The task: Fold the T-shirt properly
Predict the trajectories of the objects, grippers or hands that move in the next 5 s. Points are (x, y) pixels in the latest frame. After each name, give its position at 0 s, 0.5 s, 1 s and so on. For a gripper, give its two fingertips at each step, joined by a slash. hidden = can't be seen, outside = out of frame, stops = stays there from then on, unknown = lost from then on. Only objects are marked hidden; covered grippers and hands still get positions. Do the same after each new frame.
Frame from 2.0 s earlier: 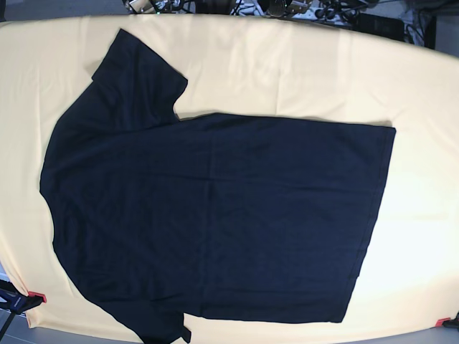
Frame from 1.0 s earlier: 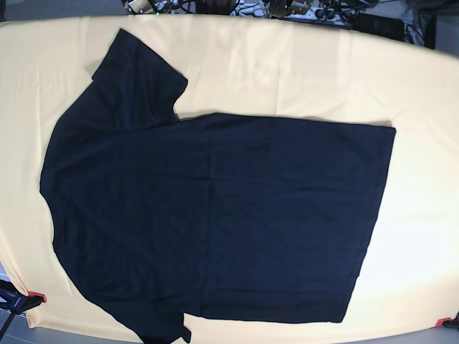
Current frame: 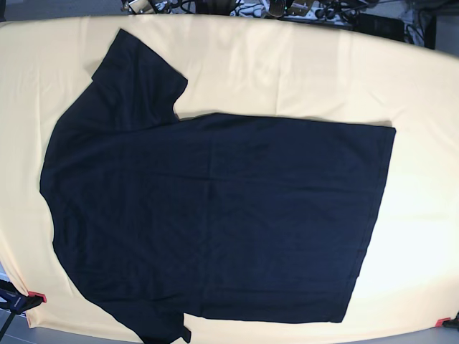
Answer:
robot's left gripper: outside outside outside outside (337, 8)/(337, 8) (348, 32)/(347, 32) (355, 69)/(354, 69) (361, 111)/(361, 111) (381, 134)/(372, 109) (364, 155)/(359, 129) (371, 154)/(367, 129)
robot's right gripper: outside outside outside outside outside outside (117, 29)/(115, 30) (138, 57)/(137, 57) stops

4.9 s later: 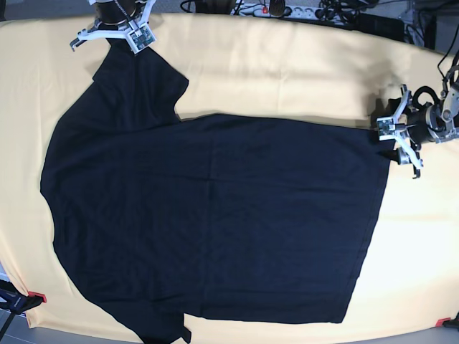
dark navy T-shirt: (201, 205) (201, 205) (201, 205) (201, 206) (200, 201) (197, 174) (200, 150) (201, 149) (201, 161) (201, 175) (200, 184)
robot's left gripper: (370, 152)/(366, 127) (370, 141)/(370, 138) (358, 140)/(357, 138) (357, 142)/(357, 137) (352, 143)/(352, 142) (355, 94)/(355, 92) (366, 28)/(366, 27) (373, 43)/(373, 42) (353, 119)/(353, 118) (356, 160)/(356, 158) (363, 173)/(363, 171)
robot's right gripper: (140, 54)/(139, 54) (140, 54)/(139, 54) (150, 42)/(136, 52) (151, 56)/(141, 63) (112, 65)/(110, 66) (96, 16)/(95, 17) outside (91, 8)/(89, 9) (56, 102)/(55, 103) (72, 139)/(70, 141) (77, 164)/(76, 165)

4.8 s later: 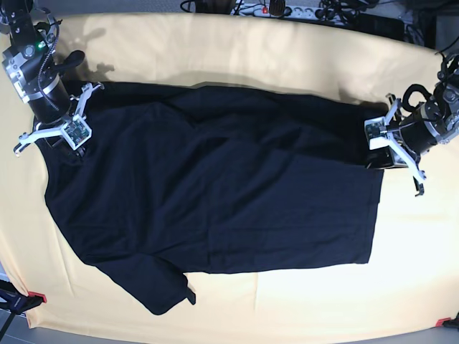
robot's left gripper: (358, 167)/(357, 166) (359, 177)/(358, 176) (370, 211)/(356, 189) (351, 186)/(350, 185) (344, 151)/(339, 123) (355, 133)/(353, 107) (357, 133)/(355, 110) (357, 133)/(356, 118) (358, 139)/(357, 124) (358, 132)/(358, 131) (357, 132)/(357, 131)
robot's right gripper: (87, 157)/(85, 158) (78, 162)/(76, 164) (78, 178)/(55, 189) (95, 141)/(85, 148) (104, 88)/(89, 104) (99, 93)/(84, 108) (98, 101)/(82, 116) (98, 101)/(82, 116) (98, 101)/(82, 116) (98, 101)/(82, 116) (90, 108)/(81, 116)

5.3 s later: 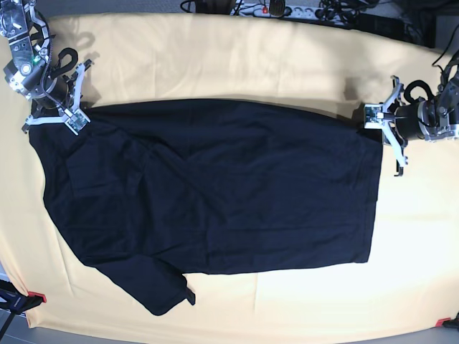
dark navy T-shirt: (198, 190) (194, 174) (194, 143) (191, 131) (191, 124) stops
robot's left gripper: (351, 134)/(351, 133) (354, 116)/(354, 114) (357, 66)/(358, 64) (357, 52)/(357, 51) (364, 47)/(364, 46) (363, 60)/(368, 32) (364, 68)/(369, 41) (374, 165)/(360, 140) (415, 210)/(392, 206) (390, 215)/(373, 215) (354, 214)/(337, 212)
robot's right gripper: (79, 111)/(77, 114) (71, 83)/(68, 86) (74, 51)/(72, 54) (63, 30)/(61, 33) (63, 36)/(61, 38) (71, 37)/(53, 56) (40, 73)/(19, 89) (32, 124)/(7, 135) (34, 141)/(12, 152) stops

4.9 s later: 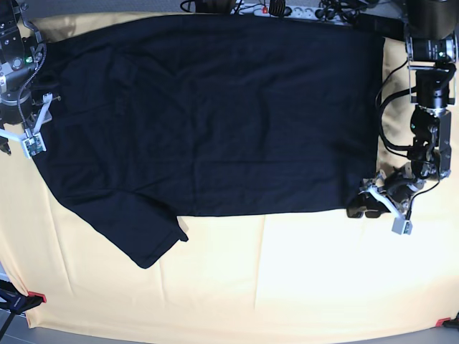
dark navy T-shirt: (194, 122) (194, 122) (194, 122) (194, 122) (194, 122) (195, 122) (198, 135) (198, 135) (196, 128) (194, 121) (192, 113)
robot's left gripper: (361, 214)/(344, 213) (345, 210)/(329, 207) (348, 208)/(347, 208) (349, 207)/(348, 207) (349, 207)/(348, 207) (349, 208)/(348, 208) (353, 238)/(352, 238) (332, 230)/(332, 230) (339, 211)/(338, 210) (352, 196)/(352, 195) (351, 174)/(351, 173)
robot's right gripper: (36, 143)/(14, 153) (36, 143)/(14, 153) (40, 159)/(17, 169) (65, 220)/(45, 222) (81, 211)/(66, 207) (94, 210)/(86, 208) (80, 228)/(79, 228) (79, 231)/(78, 231) (71, 209)/(70, 209) (61, 204)/(59, 204) (56, 191)/(54, 192)

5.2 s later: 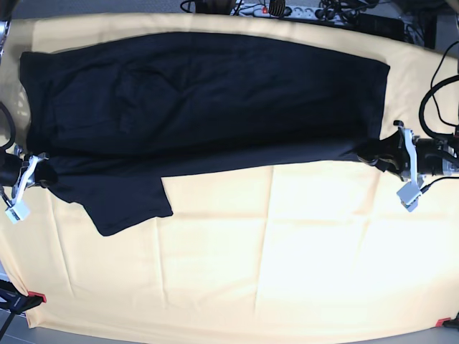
dark navy T-shirt: (191, 110) (191, 105) (191, 105) (191, 105) (191, 105) (191, 104) (194, 101) (196, 99) stops
robot's left gripper: (351, 158)/(351, 157) (355, 118)/(355, 118) (356, 130)/(346, 114) (356, 131)/(346, 114) stops
robot's right gripper: (57, 186)/(56, 186) (60, 172)/(59, 172) (67, 180)/(55, 189) (95, 201)/(77, 206) (109, 201)/(94, 203) (118, 215)/(117, 215) (118, 183)/(117, 184) (116, 115)/(115, 116) (117, 88)/(116, 90) (110, 69)/(100, 89) (88, 146)/(88, 147)

